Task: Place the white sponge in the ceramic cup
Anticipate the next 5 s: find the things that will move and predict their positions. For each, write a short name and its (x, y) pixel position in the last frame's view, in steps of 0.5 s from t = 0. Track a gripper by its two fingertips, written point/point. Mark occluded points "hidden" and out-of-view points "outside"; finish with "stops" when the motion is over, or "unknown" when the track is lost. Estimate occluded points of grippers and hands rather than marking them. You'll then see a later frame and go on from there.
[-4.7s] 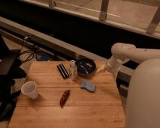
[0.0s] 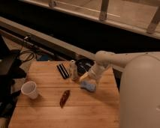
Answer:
robot's right gripper: (82, 81)/(97, 85) (78, 82)/(94, 87) (79, 82)/(94, 87) (80, 81)/(95, 85) (77, 81)/(92, 85) (79, 81)/(94, 84) (82, 81)/(97, 84) (81, 84)/(96, 88) (83, 85)/(94, 87) (84, 85)/(93, 87) (83, 85)/(94, 88)

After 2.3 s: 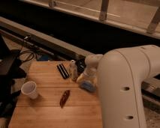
blue-grey sponge: (87, 86) (87, 87) (87, 87) (87, 87) (87, 87) (87, 88) (86, 88) (82, 86) (77, 85) (72, 84) (67, 82)
robot's right gripper: (78, 82)/(93, 85) (81, 80)/(96, 83) (81, 83)/(96, 87) (83, 85)/(94, 87) (85, 85)/(92, 87) (83, 85)/(94, 88) (82, 85)/(94, 88) (82, 86)/(94, 88) (82, 86)/(94, 89) (84, 85)/(89, 86) (84, 83)/(85, 83)

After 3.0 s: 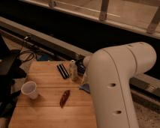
blue-grey sponge: (86, 88) (82, 86) (77, 85) (72, 84) (67, 82) (62, 81) (57, 79) (52, 78) (47, 76) (43, 75) (38, 73)
robot's right gripper: (82, 85)/(94, 88) (82, 86)/(94, 88) (82, 86)/(94, 89) (84, 85)/(89, 86) (84, 83)/(85, 83) (81, 82)/(83, 82) (77, 76)/(78, 76) (69, 73)/(70, 73) (60, 70)/(61, 70) (53, 69)/(54, 69) (45, 70)/(46, 69)

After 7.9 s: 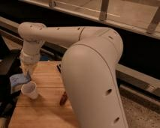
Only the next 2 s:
blue-grey sponge: (20, 79) (20, 80) (22, 81) (25, 83) (28, 84)
robot's right gripper: (28, 75)/(30, 75) (28, 75)/(29, 75) (30, 77)/(31, 77) (37, 80)/(39, 80) (27, 82)/(39, 81)

